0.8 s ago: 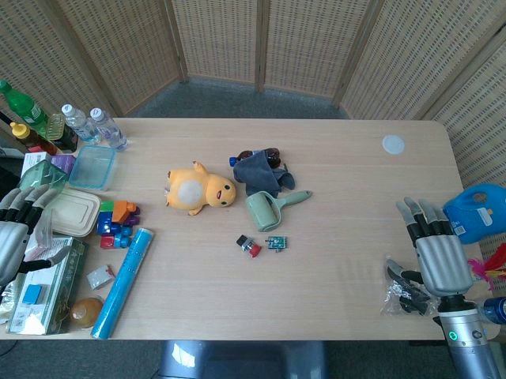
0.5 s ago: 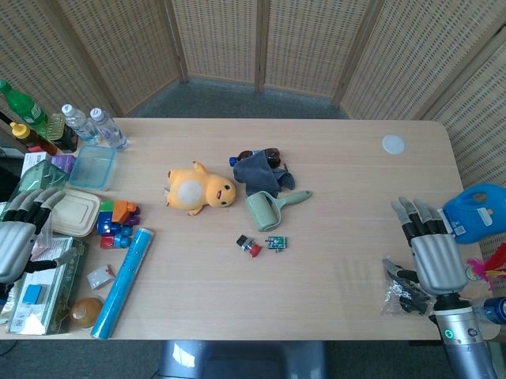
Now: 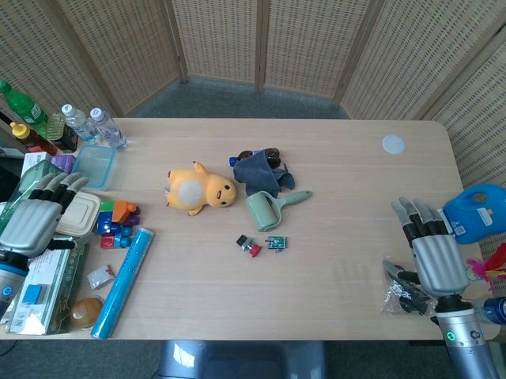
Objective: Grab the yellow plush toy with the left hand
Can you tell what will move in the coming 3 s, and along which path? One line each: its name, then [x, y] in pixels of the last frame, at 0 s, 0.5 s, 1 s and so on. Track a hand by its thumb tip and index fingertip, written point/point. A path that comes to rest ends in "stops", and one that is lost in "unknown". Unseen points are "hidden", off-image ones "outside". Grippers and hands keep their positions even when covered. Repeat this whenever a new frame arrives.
yellow plush toy: [201, 189] [201, 189] [201, 189] [201, 189] [198, 189] [194, 182] [191, 172]
left robot hand: [89, 238]/[87, 179] [147, 223]/[153, 172] [189, 214]/[202, 170] [207, 211]/[225, 169] [204, 207]/[221, 172] [195, 198]/[208, 166] [192, 187]/[200, 153]
right robot hand: [384, 261]/[393, 203] [393, 263]/[405, 203] [405, 266]/[422, 205] [417, 269]/[438, 207] [420, 272]/[444, 209] [414, 273]/[437, 211] [406, 273]/[426, 212]

